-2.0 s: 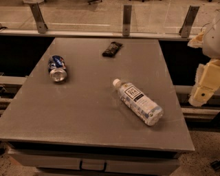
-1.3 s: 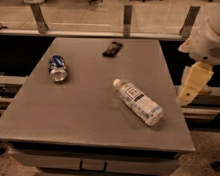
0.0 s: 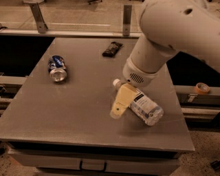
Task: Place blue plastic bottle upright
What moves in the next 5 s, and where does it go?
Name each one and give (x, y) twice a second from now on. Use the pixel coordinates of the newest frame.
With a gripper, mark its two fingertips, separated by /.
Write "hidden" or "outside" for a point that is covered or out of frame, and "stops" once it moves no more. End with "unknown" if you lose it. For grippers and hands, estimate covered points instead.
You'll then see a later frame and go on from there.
clear plastic tea bottle with white cap: (139, 102) (139, 102) (139, 102) (139, 100) (136, 91) (118, 73) (103, 61) (103, 64) (100, 72) (106, 72) (109, 69)
robot gripper with yellow fingers: (114, 117)/(128, 73) (109, 114)/(126, 74) (111, 109)/(129, 77) (117, 100)/(129, 84) (114, 90)/(126, 76) (98, 72)/(109, 57) (84, 59)/(94, 41) (84, 62)/(95, 44) (82, 68)/(93, 51) (93, 65)/(105, 51) (99, 60)/(112, 48)

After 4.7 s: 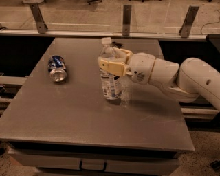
clear plastic tea bottle with white cap: (110, 70) (108, 68) (109, 55) (113, 43) (113, 46) (113, 55) (112, 65) (112, 69) (107, 75) (98, 90) (91, 108)
robot gripper with yellow fingers: (99, 62)/(112, 49) (99, 59)/(112, 47) (100, 45)/(115, 34) (103, 35)/(118, 19) (104, 40)/(119, 22) (104, 52)/(117, 33) (103, 62)/(115, 43) (103, 68)/(114, 48) (104, 81)/(112, 48) (106, 92)/(114, 44) (107, 94)/(120, 43)

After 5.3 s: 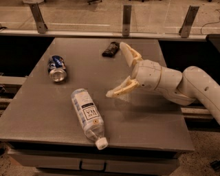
robot gripper with yellow fingers: (107, 95)/(122, 44) (111, 90)/(121, 36) (113, 79)/(112, 20) (114, 71)/(97, 10) (114, 69)/(77, 7) (114, 65)/(60, 4) (113, 57)/(52, 0) (112, 58)/(45, 7) (120, 57)/(49, 28) (129, 61)/(63, 48) (138, 70)/(76, 67)

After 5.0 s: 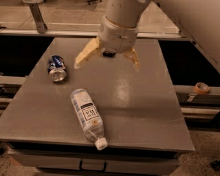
clear plastic tea bottle with white cap: (88, 117) (88, 117) (88, 117) (86, 120) (84, 123) (85, 124) (94, 122) (87, 117) (79, 99) (75, 73) (82, 62)
robot gripper with yellow fingers: (138, 70)/(76, 67) (144, 82)/(84, 84) (147, 97)/(88, 100) (141, 106)/(81, 114) (136, 115)/(74, 128) (128, 118)/(74, 133) (118, 124)/(84, 137) (105, 120)/(76, 132) (96, 103)/(67, 113) (91, 79)/(61, 83) (96, 70)/(67, 68)

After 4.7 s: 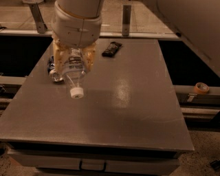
clear plastic tea bottle with white cap: (73, 65) (87, 61) (101, 58) (119, 53) (127, 47) (131, 39) (133, 32) (131, 32) (123, 43) (118, 50) (117, 51)
robot gripper with yellow fingers: (89, 70)/(59, 73) (100, 70)/(71, 65) (110, 69)/(83, 57) (123, 65)/(101, 48) (128, 61)/(112, 37) (129, 55)/(120, 27) (127, 49)/(126, 18) (122, 47)/(128, 17) (112, 52)/(124, 27) (104, 56)/(121, 35) (104, 56)/(122, 36)

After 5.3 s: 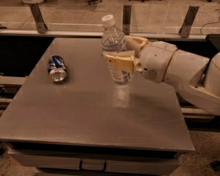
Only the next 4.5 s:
clear plastic tea bottle with white cap: (117, 52) (119, 59) (121, 66) (122, 68) (123, 70) stops
robot gripper with yellow fingers: (104, 56)/(123, 37) (108, 62)/(126, 46) (111, 68)/(129, 55) (112, 71)/(130, 58) (114, 73)/(131, 60) (114, 79)/(134, 60) (112, 92)/(142, 54) (131, 80)/(163, 37) (166, 53)/(197, 13) (191, 34)/(219, 0)

